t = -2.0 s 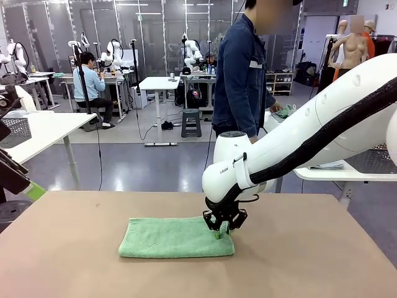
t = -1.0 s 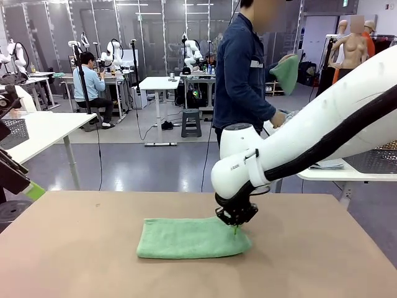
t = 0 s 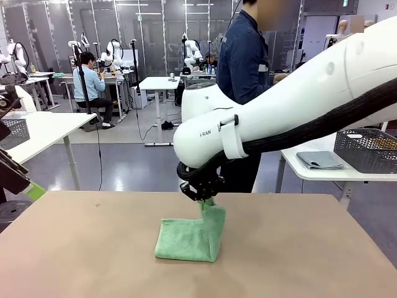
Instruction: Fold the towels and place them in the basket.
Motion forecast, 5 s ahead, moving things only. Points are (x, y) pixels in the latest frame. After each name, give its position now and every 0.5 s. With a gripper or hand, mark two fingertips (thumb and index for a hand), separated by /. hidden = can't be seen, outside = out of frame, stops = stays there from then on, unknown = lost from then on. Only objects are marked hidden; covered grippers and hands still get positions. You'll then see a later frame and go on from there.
green towel: (194, 237) (188, 237) (184, 238) stops
dark green towel: hidden hidden hidden hidden (308, 143) (301, 143) (300, 143) (298, 143) (297, 143) (297, 143) (294, 140)
hand on the left: (289, 75)/(292, 78) outside outside outside outside outside outside outside (306, 145)/(309, 148) (299, 142)/(299, 147) outside
robot's right gripper: (205, 207)/(204, 207) (185, 214)/(184, 214) (177, 220)/(171, 221) (184, 217)/(161, 221) (186, 212)/(159, 215) (187, 211)/(159, 214) (187, 211)/(159, 214) (187, 211)/(159, 214) (195, 213)/(167, 211) (220, 222)/(196, 210) (223, 235)/(203, 217)

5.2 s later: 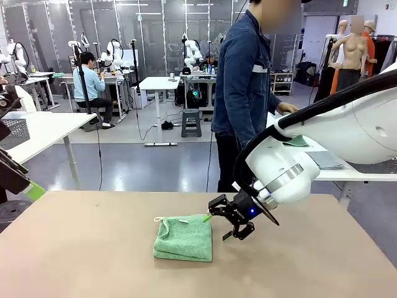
green towel: (184, 238) (184, 238) (184, 238) (181, 238) (176, 237) (176, 237) (176, 237) (187, 237) (232, 233) (274, 231) (307, 234)
dark green towel: (294, 140) (292, 140) (289, 140) (288, 140) (288, 140) hidden hidden (298, 137) (323, 134) hidden hidden
hand on the right: (286, 114)/(297, 112) outside outside (275, 116)/(280, 115) outside outside outside outside outside outside outside
robot's right gripper: (222, 240)/(203, 221) (213, 238)/(195, 219) (207, 239)/(189, 221) (196, 235)/(191, 230) (196, 235)/(193, 232) (195, 234)/(194, 233) (195, 234)/(194, 234) (202, 229)/(201, 228) (250, 221)/(249, 220) (297, 224)/(296, 223) (341, 228)/(340, 227)

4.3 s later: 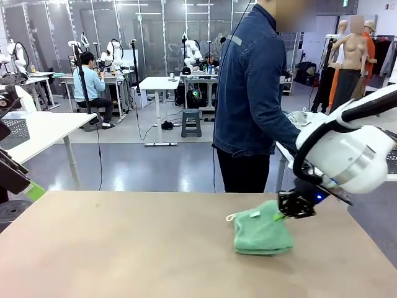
green towel: (261, 230) (294, 233) (326, 236) (327, 237) stops
white towel: (298, 122) (298, 122) (298, 122) (299, 120) (301, 118) (285, 123) (231, 142) (180, 156) (184, 150) (195, 164) (197, 173)
hand on the left: outside outside (272, 167)/(270, 173) (260, 162)/(258, 168) (248, 158)/(245, 164) (240, 145)/(237, 151) (220, 124)/(217, 132) (174, 121)/(173, 131) (184, 110)/(185, 122) (175, 139)/(176, 148) (164, 152)/(164, 160)
hand on the right: outside outside outside outside outside (286, 102)/(290, 103) (231, 113)/(235, 120) (174, 117)/(181, 120) (182, 109)/(184, 115) (205, 130)/(207, 135) (221, 146)/(224, 151)
robot's right gripper: (279, 221)/(278, 220) (327, 227)/(326, 227) (347, 230)/(346, 229) (366, 227)/(335, 221) (367, 201)/(336, 197) (340, 188)/(310, 189) (355, 168)/(320, 174) (349, 155)/(315, 165) stops

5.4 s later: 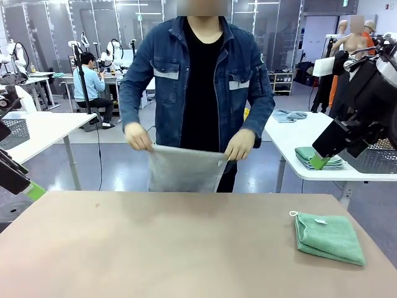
white towel: (185, 174) (177, 189) (174, 251) (177, 246) stops
hand on the left: (152, 145)/(153, 151) (121, 125)/(120, 134) (136, 203)/(136, 213) (140, 197)/(141, 207) (152, 188)/(151, 195) (158, 189)/(152, 194) (184, 188)/(178, 194) (244, 176)/(238, 182) (270, 166)/(264, 173) outside outside
hand on the right: (226, 154)/(230, 160) (234, 126)/(242, 134) (224, 208)/(231, 206) (226, 205)/(233, 204) (233, 185)/(242, 192) (235, 172)/(239, 178) (236, 164)/(236, 170) (241, 153)/(240, 158) outside outside outside
robot's left gripper: (40, 195)/(26, 176) (40, 195)/(26, 176) (40, 195)/(26, 176) (40, 195)/(26, 176) (40, 195)/(26, 176) (40, 195)/(26, 176) (40, 195)/(26, 176) (41, 195)/(28, 175) (40, 228)/(44, 194) (66, 256)/(78, 216) (88, 268)/(96, 233)
robot's right gripper: (350, 156)/(316, 165) (350, 156)/(316, 165) (350, 156)/(316, 165) (350, 156)/(316, 165) (350, 156)/(316, 165) (350, 156)/(316, 165) (350, 156)/(316, 165) (347, 156)/(314, 168) (312, 174)/(290, 203) (292, 207)/(275, 239) (275, 226)/(259, 256)

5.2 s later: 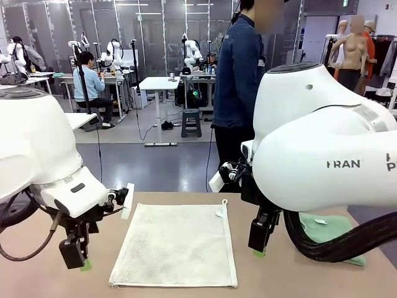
blue-grey towel: hidden hidden hidden (290, 123) (284, 128) (315, 104) (317, 119) (299, 132) (291, 134) stops
hand on the left: outside outside outside (301, 107)/(301, 114) (294, 117)/(290, 125) (329, 79)/(329, 86) (320, 101)/(320, 108) (293, 123)/(291, 131) (296, 122)/(295, 129) (310, 122)/(312, 127) (314, 125)/(316, 129)
robot's left gripper: (89, 268)/(97, 233) (92, 269)/(103, 234) (99, 276)/(113, 242) (108, 281)/(120, 249) (114, 294)/(124, 262) (113, 295)/(124, 263) (108, 296)/(119, 266) outside/(120, 268) outside/(121, 270) outside/(121, 269) (118, 289)/(120, 281)
robot's right gripper: (274, 227)/(259, 257) (273, 228)/(259, 259) (252, 236)/(249, 271) (236, 258)/(236, 293) (232, 262)/(234, 294) (231, 263)/(234, 295) (229, 269)/outside (226, 269)/outside (227, 270)/outside (232, 272)/outside (234, 280)/outside

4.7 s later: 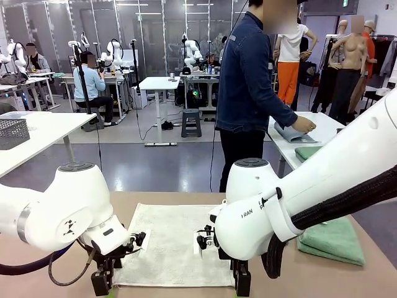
white towel: (177, 246) (177, 246) (177, 246) (177, 246) (176, 248) (175, 246) (176, 240) (177, 241) (177, 242) (177, 237) (178, 232)
blue-grey towel: (292, 133) (293, 134) (294, 134) (295, 134) (288, 127) (289, 119) hidden hidden hidden hidden hidden
hand on the left: (313, 124)/(315, 128) (315, 125)/(316, 129) (311, 127)/(311, 132) (298, 130)/(297, 138) outside outside outside outside outside outside outside
hand on the right: outside outside outside (282, 119)/(286, 120) (275, 114)/(282, 115) (278, 102)/(288, 103) outside outside outside outside outside
robot's left gripper: (113, 297)/(121, 270) (119, 287)/(121, 279) (120, 284)/(121, 279) (119, 283)/(120, 280) (120, 275)/(120, 273) (120, 255)/(121, 252) (123, 232)/(123, 230) (132, 216)/(132, 214) (133, 219)/(134, 217) (137, 213)/(138, 211) (141, 204)/(141, 202)
robot's right gripper: (234, 274)/outside (234, 288)/(234, 291) (233, 283)/(234, 286) (233, 282)/(233, 285) (232, 270)/(233, 273) (229, 262)/(229, 265) (226, 228)/(225, 231) (227, 225)/(226, 227) (225, 225)/(225, 228) (224, 221)/(224, 223) (227, 213)/(227, 215)

